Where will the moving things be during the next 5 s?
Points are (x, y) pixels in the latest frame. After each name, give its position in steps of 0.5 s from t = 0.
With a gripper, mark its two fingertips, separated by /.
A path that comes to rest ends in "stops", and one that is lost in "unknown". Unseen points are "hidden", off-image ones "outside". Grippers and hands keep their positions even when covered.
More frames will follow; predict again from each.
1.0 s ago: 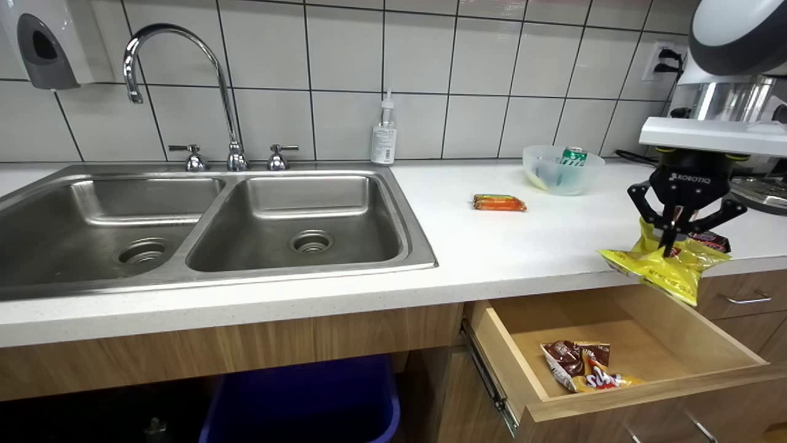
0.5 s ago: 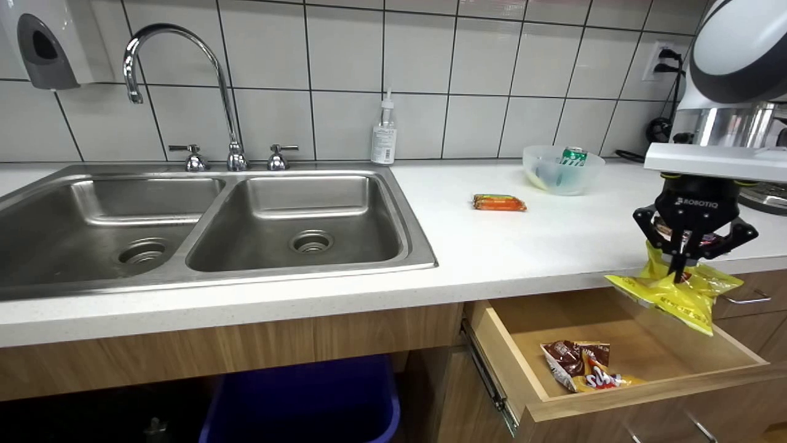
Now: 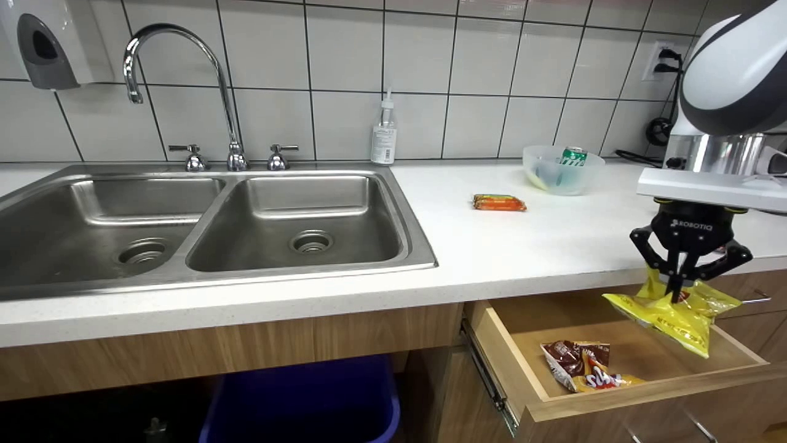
yellow chip bag: (674, 311) (671, 327) (657, 341) (643, 353) (643, 353) (643, 353) (643, 353) (641, 352) (636, 348) (628, 343) (617, 333)
brown and orange chip bag: (588, 369) (588, 369) (587, 368) (585, 364) (585, 364) (585, 364) (585, 364) (585, 363) (582, 359) (578, 354) (569, 344)
wooden drawer with metal handle: (621, 365) (621, 365) (621, 365) (621, 365) (621, 365) (621, 365) (621, 365) (620, 364) (617, 361) (612, 355) (604, 347)
gripper: (671, 300)/(670, 300) (670, 313)/(669, 313) (686, 321)/(656, 312) (727, 333)/(648, 314) (776, 364)/(679, 349) outside/(730, 393) outside/(761, 426) outside outside/(709, 438) (775, 425)/(680, 419) (757, 410)/(666, 401)

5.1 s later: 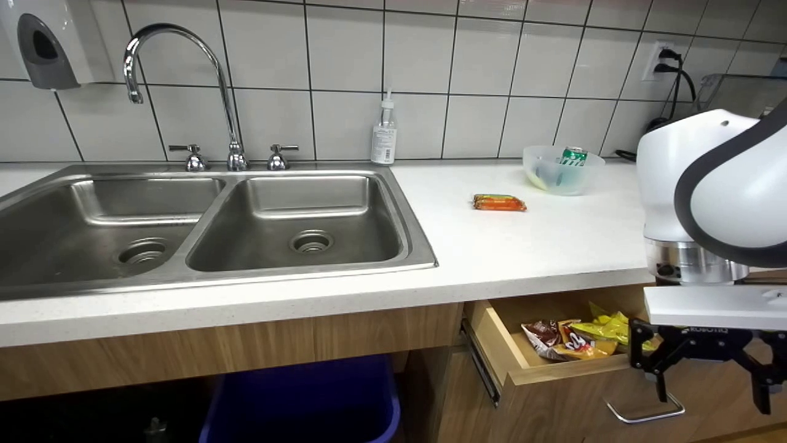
yellow chip bag: (614, 331) (602, 319) (589, 306) hidden hidden hidden hidden hidden hidden hidden hidden
brown and orange chip bag: (567, 341) (557, 328) (546, 313) hidden hidden hidden hidden hidden hidden hidden hidden
wooden drawer with metal handle: (601, 345) (591, 332) (578, 318) (568, 307) stops
gripper: (755, 407)/(664, 399) (731, 386)/(647, 378) (702, 364)/(626, 358) (674, 341)/(606, 335) (672, 337)/(605, 333) (673, 330)/(607, 329) (681, 313)/(619, 318) (700, 302)/(639, 309) (699, 281)/(639, 286) (691, 251)/(631, 255) (682, 229)/(623, 233)

